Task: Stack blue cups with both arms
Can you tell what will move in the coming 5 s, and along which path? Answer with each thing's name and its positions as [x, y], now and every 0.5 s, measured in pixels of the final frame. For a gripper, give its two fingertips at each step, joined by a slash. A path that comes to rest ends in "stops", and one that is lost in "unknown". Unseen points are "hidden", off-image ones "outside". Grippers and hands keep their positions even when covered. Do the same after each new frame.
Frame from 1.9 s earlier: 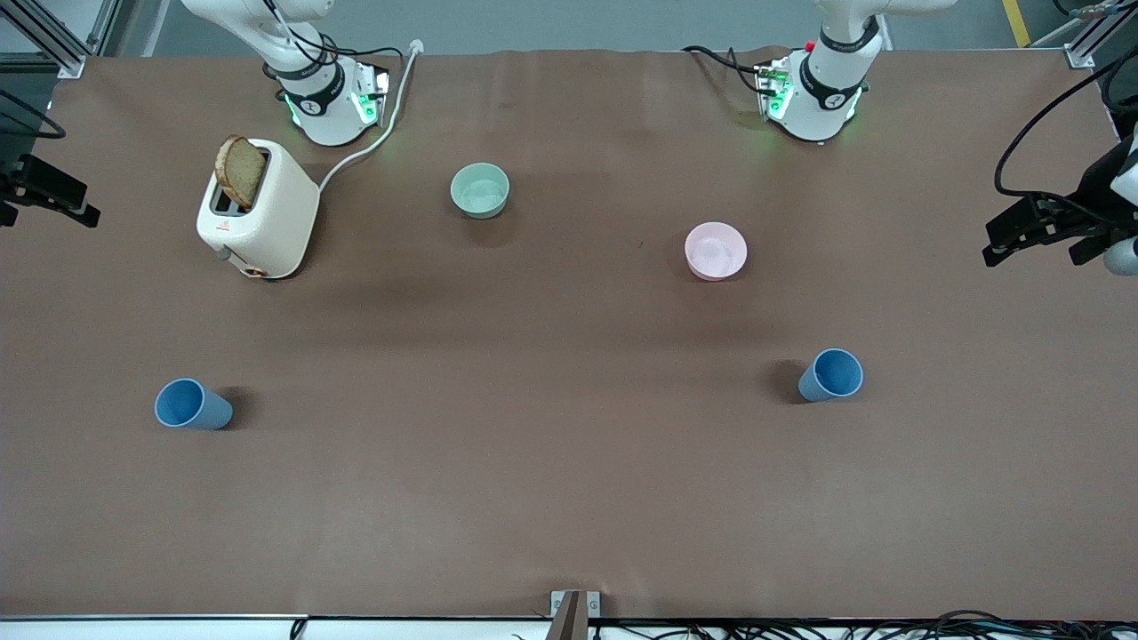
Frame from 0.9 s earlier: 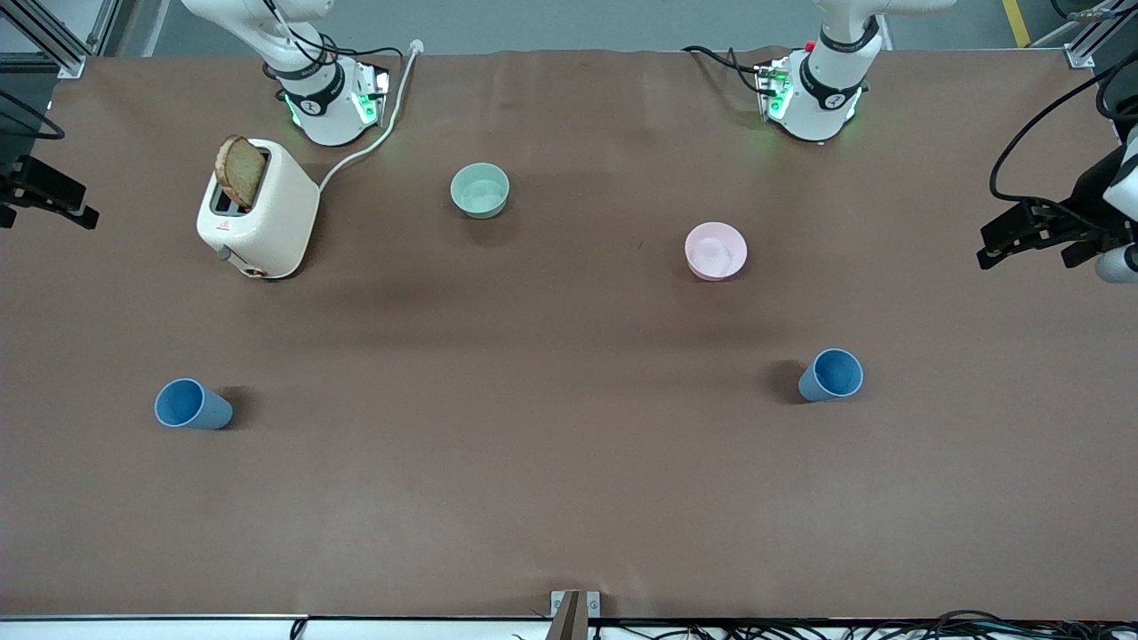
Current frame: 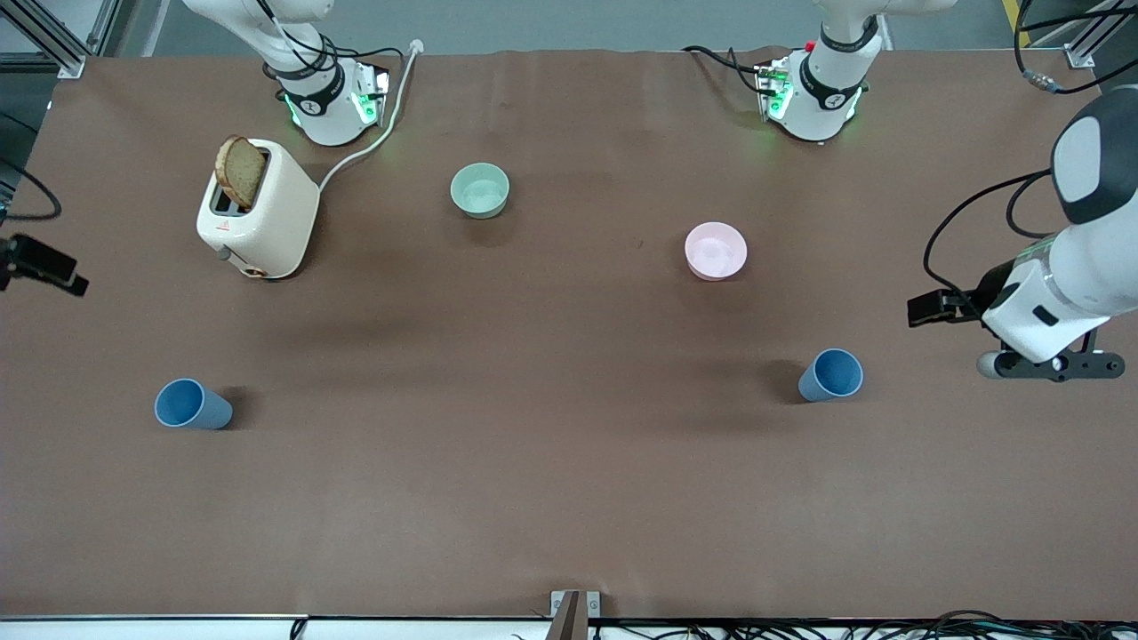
blue cup: [192, 405] [192, 405] [192, 405] [191, 406] [191, 407] [187, 409] [131, 394] [107, 292] [127, 238] [138, 230] [160, 228]
blue cup: [830, 375] [830, 375] [830, 375] [829, 374] [828, 373] [820, 370] hidden hidden hidden [555, 313] [555, 313]
robot's left gripper: [914, 320]/[981, 319] [869, 357]/[927, 357] [844, 369]/[896, 368] [836, 370]/[877, 370] [850, 371]/[853, 371] [847, 373]/[850, 374] [707, 342]/[710, 343] [606, 333]/[608, 335] [575, 316]/[577, 317] [564, 316]/[580, 329] [563, 293]/[607, 325]
robot's right gripper: [8, 281]/[81, 286] [38, 363]/[99, 368] [96, 388]/[144, 394] [130, 394]/[167, 400] [153, 398]/[171, 401] [159, 403]/[161, 403] [96, 392]/[99, 392] [57, 279]/[60, 279] [89, 220]/[92, 220] [97, 222]/[100, 222] [106, 217]/[109, 217]

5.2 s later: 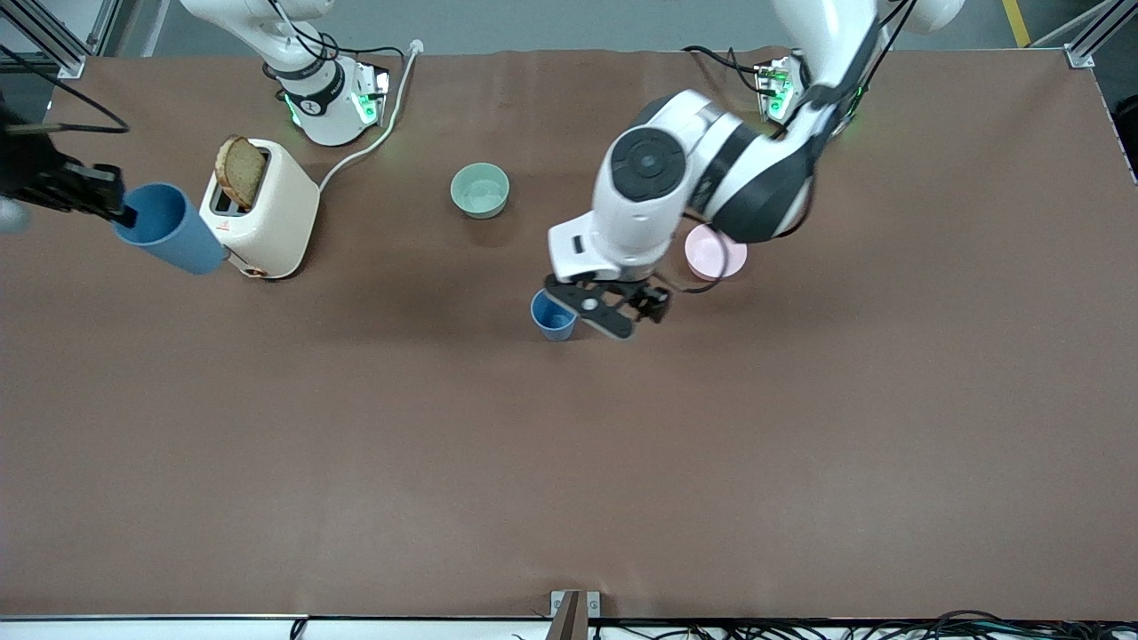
blue cup: [171, 228] [346, 263] [490, 281] [540, 288] [553, 296] [555, 308] stops
robot's left gripper: [589, 285]/[639, 316] [739, 336]/[807, 351] [862, 353]/[936, 355] [918, 356]/[990, 353] [1014, 345]/[1086, 338] [1008, 297]/[1082, 292] [982, 293]/[1053, 289] [993, 279]/[1066, 275] [988, 282]/[1064, 277] [991, 281]/[1067, 276] [979, 271]/[1054, 267]
robot's right gripper: [133, 221]/[137, 221] [313, 272]/[316, 272] [480, 275]/[483, 275] [514, 285]/[517, 285] [525, 293]/[528, 293] [507, 300]/[537, 300] [323, 304]/[378, 309] [151, 290]/[211, 304] [52, 245]/[122, 254] [53, 194]/[128, 195] [36, 198]/[112, 196]

